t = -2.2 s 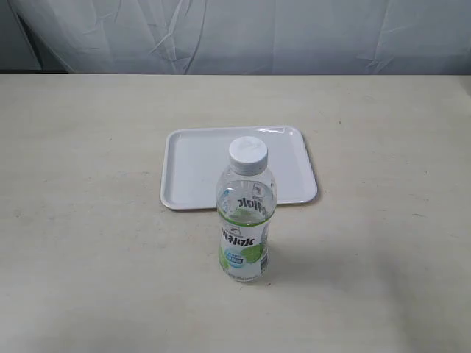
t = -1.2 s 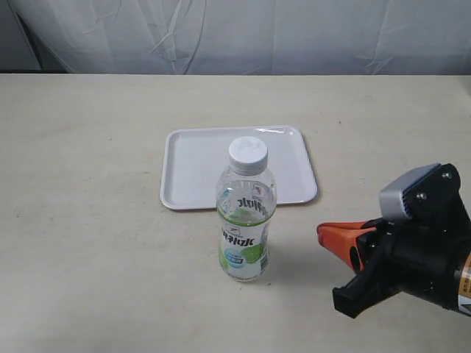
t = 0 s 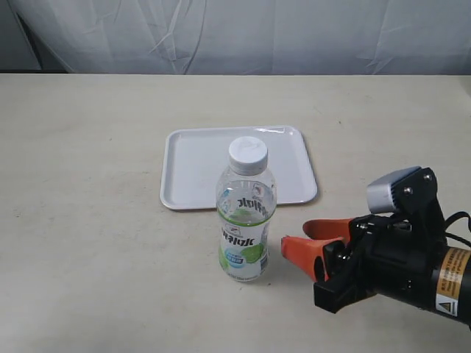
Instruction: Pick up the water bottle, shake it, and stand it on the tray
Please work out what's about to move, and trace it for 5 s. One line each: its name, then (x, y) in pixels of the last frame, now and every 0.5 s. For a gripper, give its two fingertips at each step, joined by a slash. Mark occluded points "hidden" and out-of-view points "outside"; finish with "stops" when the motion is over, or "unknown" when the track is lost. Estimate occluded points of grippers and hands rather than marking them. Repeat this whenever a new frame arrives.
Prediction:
clear water bottle with white cap: (246, 214) (246, 214) (246, 214) (246, 214) (242, 209) (234, 163) (230, 121) (244, 109) (259, 85) (267, 82) (273, 80)
robot's right gripper: (281, 246)/(309, 226) (256, 220)/(305, 189) (239, 236)/(282, 181) (225, 236)/(265, 185) (212, 221)/(242, 189) (208, 194)/(248, 157) (160, 169)/(216, 130) (215, 131)/(271, 111) (206, 131)/(264, 109) (216, 135)/(277, 110) (230, 126)/(291, 97)

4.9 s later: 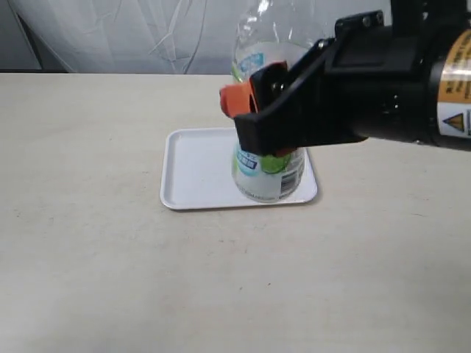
clear water bottle with white cap: (274, 79) (267, 84) (259, 88) (257, 91) (242, 104) (249, 89) (248, 105) (249, 115) (249, 126) (263, 125) (263, 129)
robot's right gripper: (225, 102)/(289, 72) (203, 102)/(268, 75) (222, 103)/(279, 72) (216, 91)/(267, 77) (208, 103)/(254, 79) (213, 99)/(251, 88) (220, 110)/(257, 98) (222, 116)/(262, 100) (226, 126)/(269, 109) (245, 140)/(281, 127) (246, 145)/(282, 131)

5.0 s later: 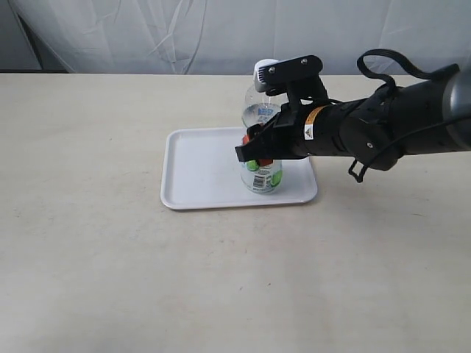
robot's right gripper: (246, 145)/(282, 131) (241, 155)/(291, 133) (253, 190)/(294, 163) (298, 186)/(298, 186) (359, 200)/(359, 200) (360, 192)/(360, 192) outside outside stops

